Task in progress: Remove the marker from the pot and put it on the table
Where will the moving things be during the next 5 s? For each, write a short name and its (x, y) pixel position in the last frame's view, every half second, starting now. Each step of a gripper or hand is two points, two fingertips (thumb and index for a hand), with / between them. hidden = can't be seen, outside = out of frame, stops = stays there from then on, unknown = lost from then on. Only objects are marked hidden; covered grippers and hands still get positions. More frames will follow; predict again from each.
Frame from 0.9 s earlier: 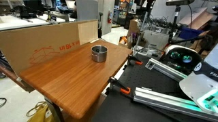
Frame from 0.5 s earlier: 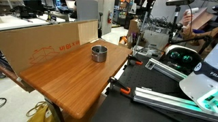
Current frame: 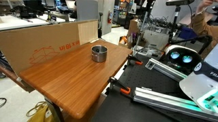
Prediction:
human hand: (207, 0)/(212, 1) (206, 2)/(211, 3) (200, 10)/(202, 12) (193, 20)/(192, 21) (189, 28)/(184, 29) (189, 31)/(184, 32) (191, 34)/(186, 35) (192, 37)/(187, 39) (193, 39)/(189, 42) (192, 39)/(188, 41) (193, 36)/(189, 38)
gripper: (147, 11)/(138, 14) (146, 12)/(138, 15) (140, 21)/(130, 19) (125, 25)/(111, 19) (116, 29)/(100, 23) (111, 35)/(95, 30) (110, 42)/(95, 39) (108, 48)/(92, 47) (105, 52)/(92, 51) (98, 51)/(94, 51) (98, 51)/(95, 51)

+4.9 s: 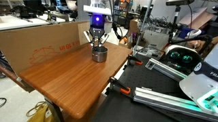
black and white marker: (96, 53) (97, 51) (97, 43) (93, 45) (88, 51) (82, 57) (78, 63) stops
human hand: (192, 38)/(188, 41) (195, 28)/(191, 30) (198, 20)/(194, 22) (199, 20)/(196, 22) (198, 28)/(195, 30) (198, 37)/(194, 39) (198, 41)/(195, 43) (199, 40)/(195, 42) (198, 37)/(194, 39) (202, 21)/(199, 23) (203, 13)/(201, 17)
gripper: (98, 51)/(95, 51) (99, 50)/(96, 49) (101, 42)/(97, 41) (98, 45)/(93, 44) (92, 50)/(87, 49) (85, 61)/(81, 61) (81, 69)/(77, 69) (81, 69)/(73, 70) (85, 68)/(67, 69) (84, 66)/(65, 68) (81, 55)/(57, 53)

